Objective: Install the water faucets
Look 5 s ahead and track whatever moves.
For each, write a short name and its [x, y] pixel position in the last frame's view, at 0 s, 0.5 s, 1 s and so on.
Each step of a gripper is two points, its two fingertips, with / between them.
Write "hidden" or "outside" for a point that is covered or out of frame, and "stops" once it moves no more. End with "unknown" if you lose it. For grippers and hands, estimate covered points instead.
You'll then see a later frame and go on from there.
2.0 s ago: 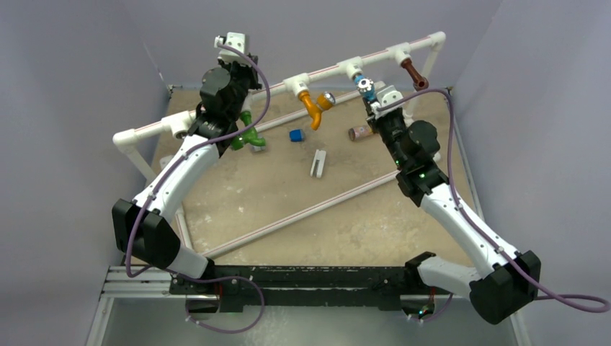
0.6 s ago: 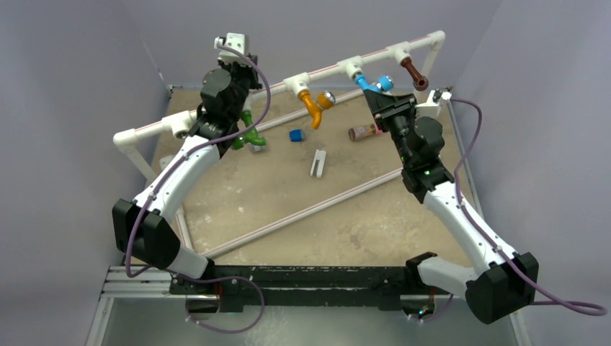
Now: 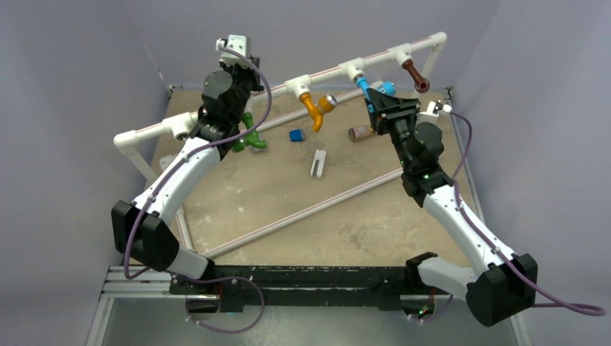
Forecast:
robot's right gripper: [368, 91]/[367, 98] [371, 86]/[368, 99] [374, 93]/[375, 108] [383, 112]/[403, 115] [376, 129]/[401, 108] [376, 124]/[391, 106] [374, 110]/[384, 95] [373, 96]/[379, 88] [374, 96]/[378, 91] [365, 102]/[373, 98] [358, 101]/[364, 102]

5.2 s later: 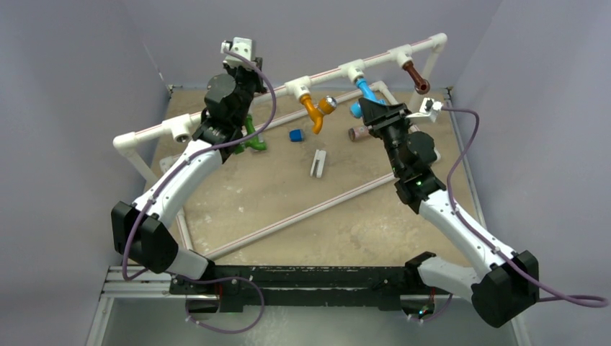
robot's right gripper: [359, 101]/[363, 104] [361, 99]/[360, 105] [364, 93]/[360, 107] [366, 107]/[366, 120] [362, 123]/[379, 129] [382, 136]/[407, 114] [392, 124]/[405, 104] [377, 117]/[385, 98] [368, 111]/[374, 96] [371, 103]/[373, 99] [365, 106]/[372, 101]

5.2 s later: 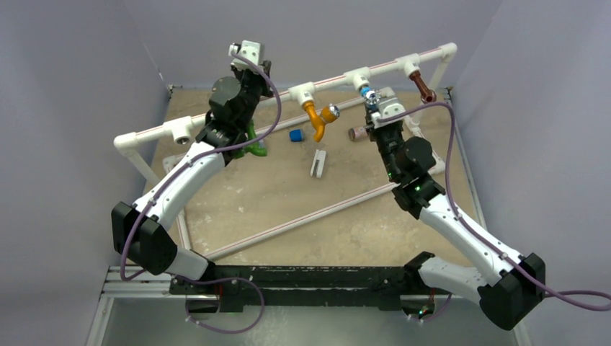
robot's right gripper: [363, 104]/[371, 101] [362, 102]/[367, 103] [366, 102]/[366, 106] [364, 102]/[361, 107] [349, 118]/[348, 130] [361, 129]/[382, 129] [383, 138]/[406, 118] [383, 120]/[393, 103] [376, 110]/[381, 95] [377, 107]/[381, 99] [375, 108]/[379, 104]

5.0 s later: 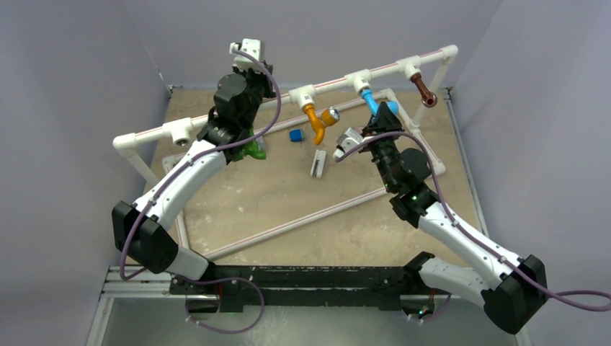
robot's right gripper: [375, 108]/[380, 104] [364, 111]/[371, 109] [360, 108]/[364, 111] [360, 106]/[359, 110] [362, 115]/[353, 127] [360, 131]/[364, 138] [371, 142]/[399, 127] [378, 134]/[401, 112] [362, 123]/[376, 102] [358, 116]/[366, 103] [355, 116]/[363, 108]

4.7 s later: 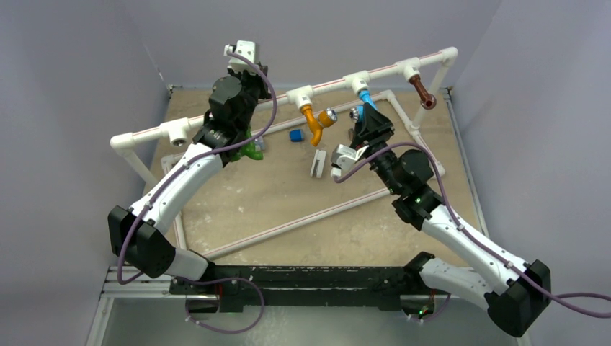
robot's right gripper: [356, 115]/[362, 106] [354, 117]/[363, 109] [359, 107]/[370, 105] [370, 103]/[373, 108] [372, 108]/[368, 114] [361, 122]/[356, 127] [366, 134]/[367, 142] [376, 139]/[404, 134] [381, 139]/[404, 120] [379, 123]/[387, 107] [370, 115]/[374, 101]

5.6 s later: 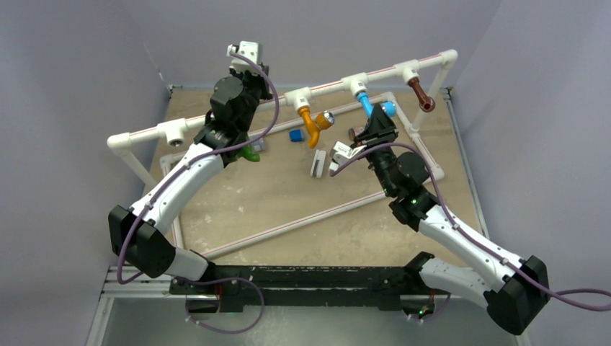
robot's right gripper: [371, 110]/[373, 106] [365, 114]/[371, 110] [357, 114]/[362, 113] [358, 110]/[358, 113] [360, 109]/[356, 113] [358, 123]/[349, 134] [367, 129]/[375, 134] [378, 133]/[406, 121] [373, 133]/[395, 111] [357, 121]/[370, 103] [358, 115]/[364, 108]

